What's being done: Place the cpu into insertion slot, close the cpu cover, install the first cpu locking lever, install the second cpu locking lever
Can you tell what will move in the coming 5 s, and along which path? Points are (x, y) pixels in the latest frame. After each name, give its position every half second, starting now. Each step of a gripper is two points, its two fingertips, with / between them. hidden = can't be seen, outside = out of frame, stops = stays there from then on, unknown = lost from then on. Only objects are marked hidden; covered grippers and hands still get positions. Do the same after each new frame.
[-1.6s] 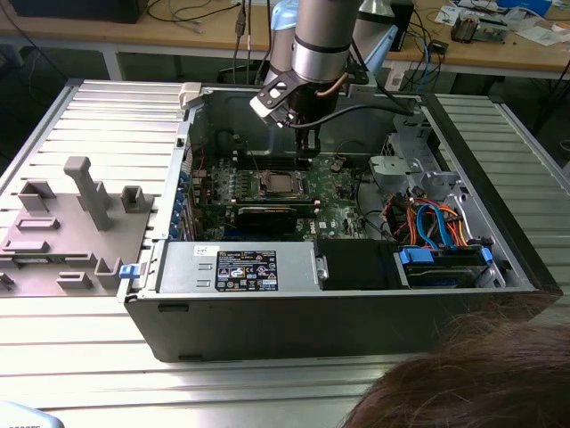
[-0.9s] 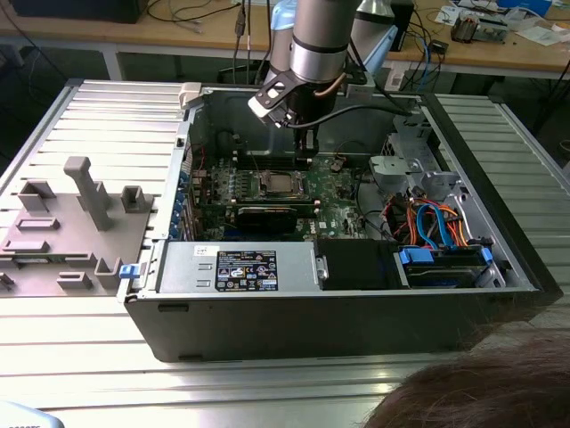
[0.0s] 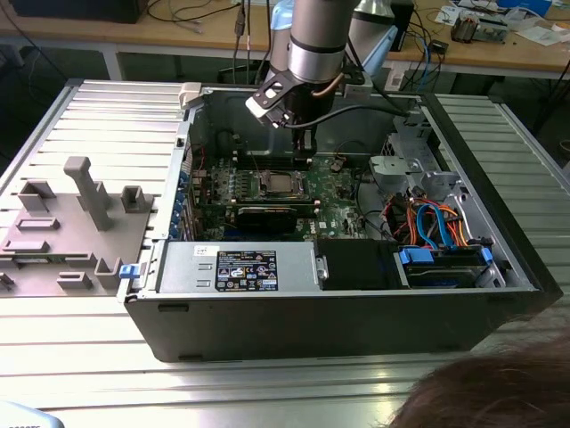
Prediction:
metal CPU locking lever: (298, 181) (297, 181) (296, 181) (295, 181) (294, 181) (293, 181) (292, 181) (290, 181) (289, 182) (286, 184) (283, 186)
gripper: (297, 167)/(297, 166) (296, 167)/(296, 166) (292, 168)/(292, 167) (289, 169)/(289, 168) (288, 169)/(288, 169) (287, 170)/(287, 170) (284, 170)/(284, 170) (283, 171)/(283, 171) (281, 172)/(281, 172) (277, 175)/(277, 175) (274, 179)/(274, 179)

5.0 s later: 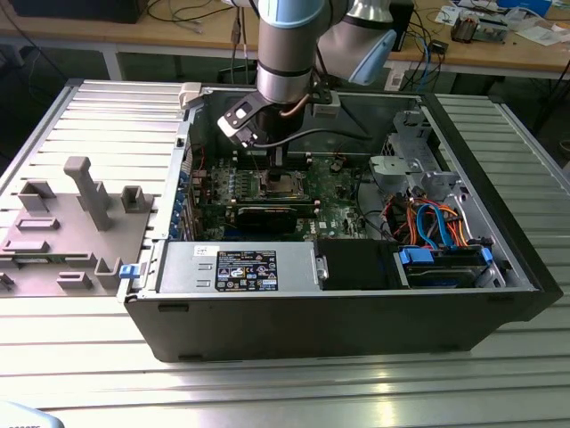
gripper: (274, 179)/(274, 179) (273, 182)/(272, 181) (272, 183)/(272, 182) (272, 183)/(272, 183) (274, 183)/(274, 183) (278, 183)/(278, 182) (280, 182)/(280, 182) (281, 180)/(281, 180) (282, 177)/(282, 177) (283, 173)/(283, 173) (283, 168)/(283, 167)

